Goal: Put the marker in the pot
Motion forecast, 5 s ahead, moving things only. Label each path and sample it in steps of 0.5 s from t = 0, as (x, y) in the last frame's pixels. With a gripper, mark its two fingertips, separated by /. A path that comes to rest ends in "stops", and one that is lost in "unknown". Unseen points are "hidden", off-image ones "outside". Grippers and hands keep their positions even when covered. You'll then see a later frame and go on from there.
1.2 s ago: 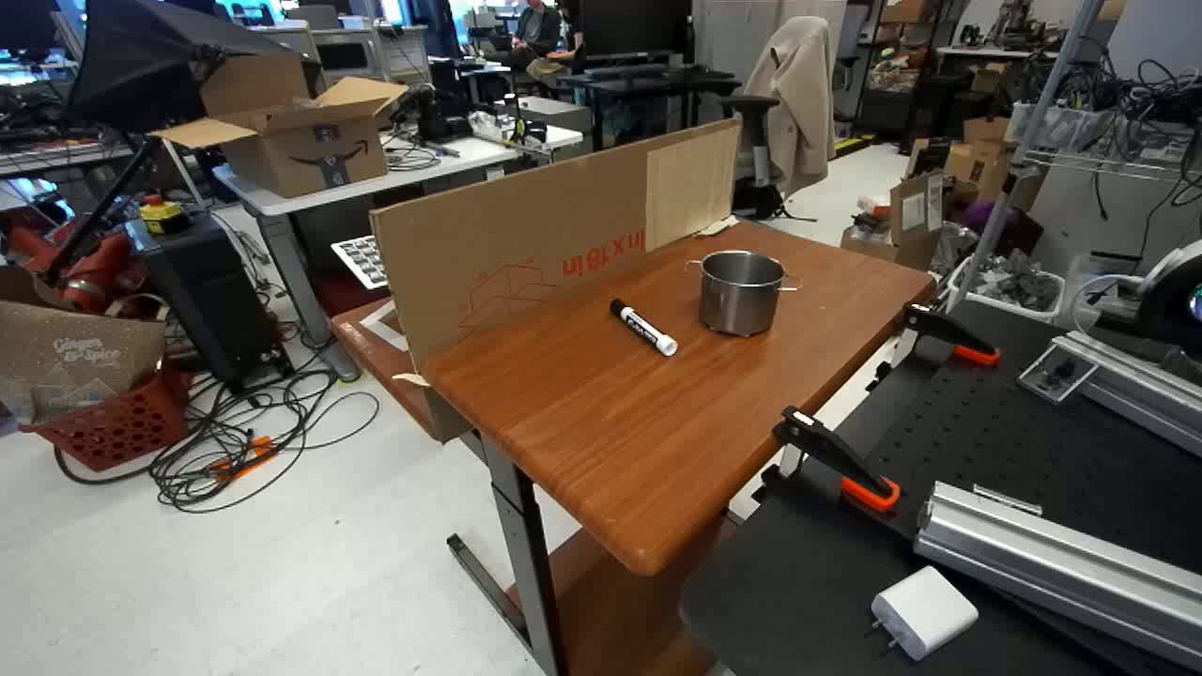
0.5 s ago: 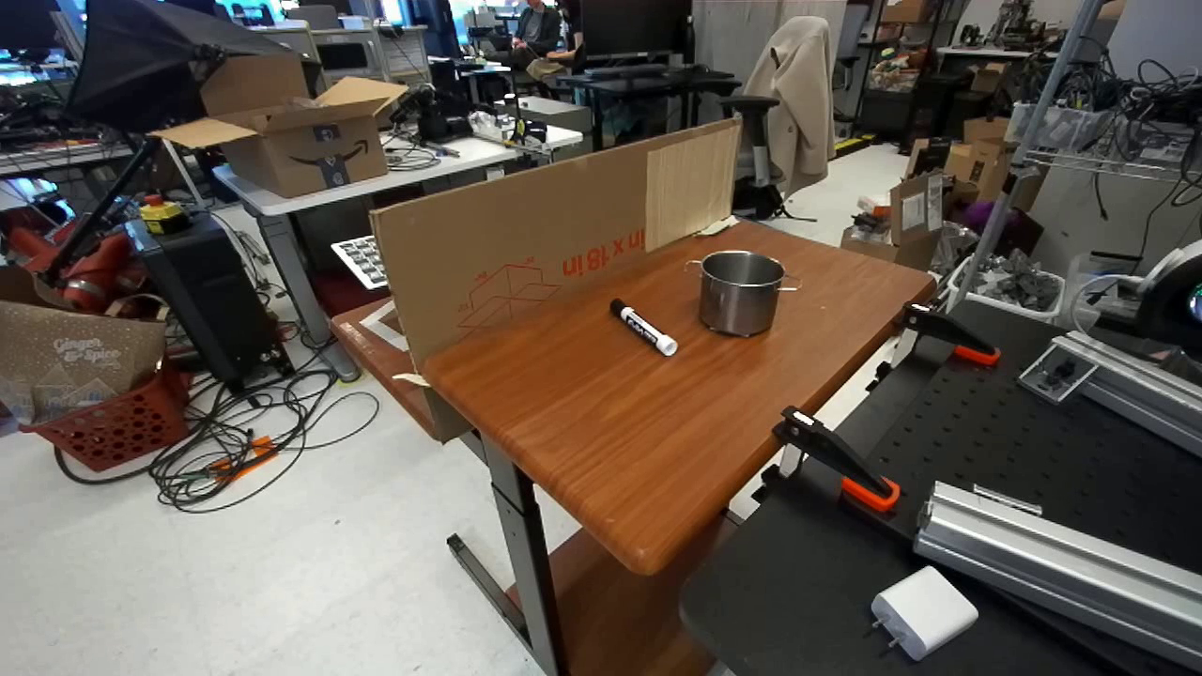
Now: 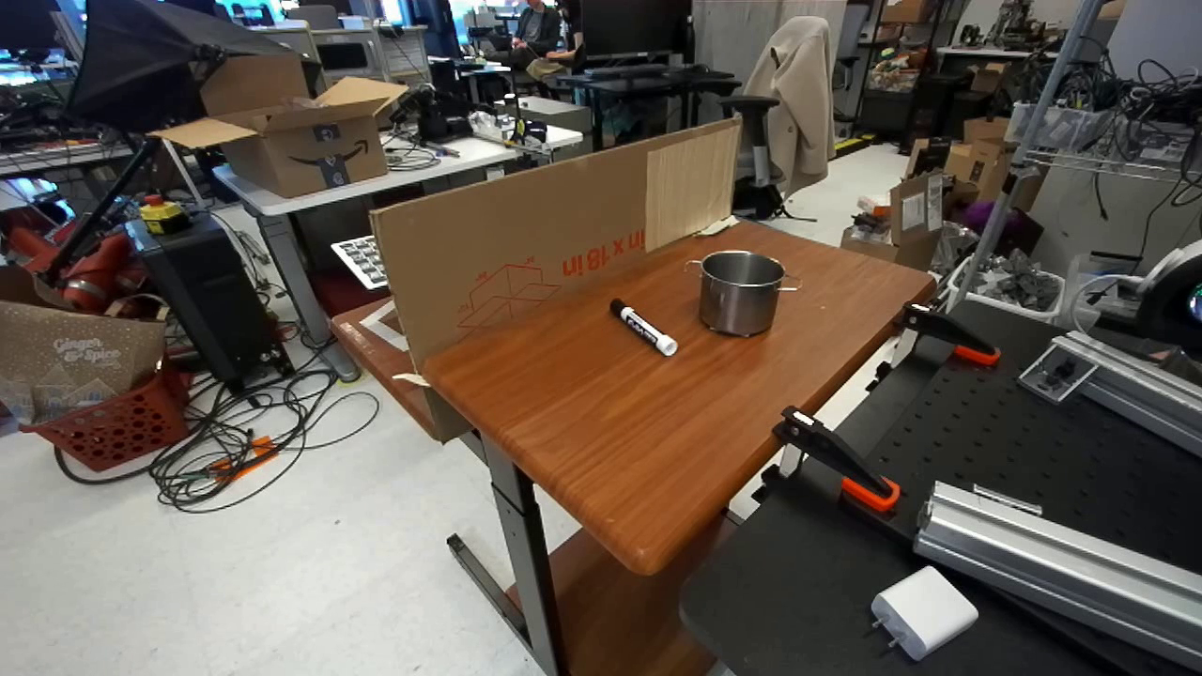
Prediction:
gripper: outside outside outside outside/(933, 3) (862, 37)/(805, 54) (779, 111)/(721, 129) (713, 162)/(650, 181) (684, 208)/(621, 230) (666, 248)/(606, 273) (645, 284)/(588, 312) (637, 301)/(582, 329)

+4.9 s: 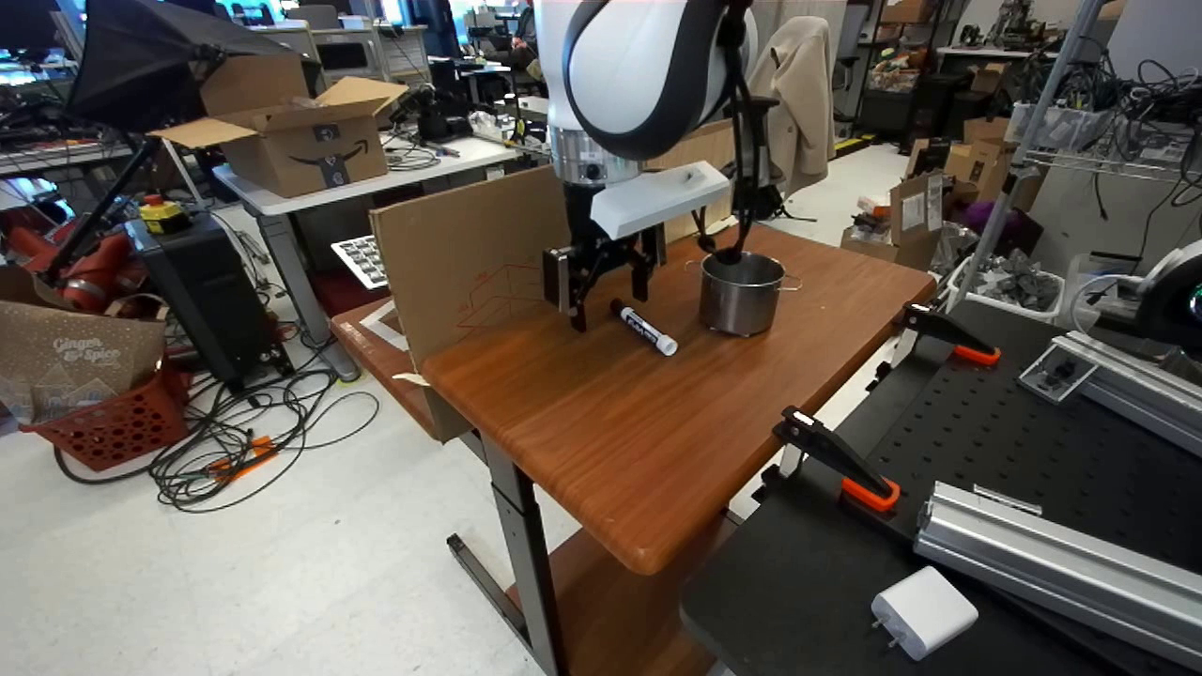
black and white marker: (644, 327) (638, 328) (632, 328) (650, 292) (672, 250) (692, 228) (706, 237) (717, 247) (730, 253) (739, 261) (740, 267)
gripper: (638, 300)/(582, 329) (623, 314)/(595, 329) (613, 315)/(601, 321) (611, 274)/(599, 280) (638, 225)/(626, 231) (679, 195)/(666, 200) (690, 208)/(677, 213) (706, 214)/(692, 219) (715, 220)/(701, 224) (724, 228)/(710, 233) (735, 232)/(707, 241)

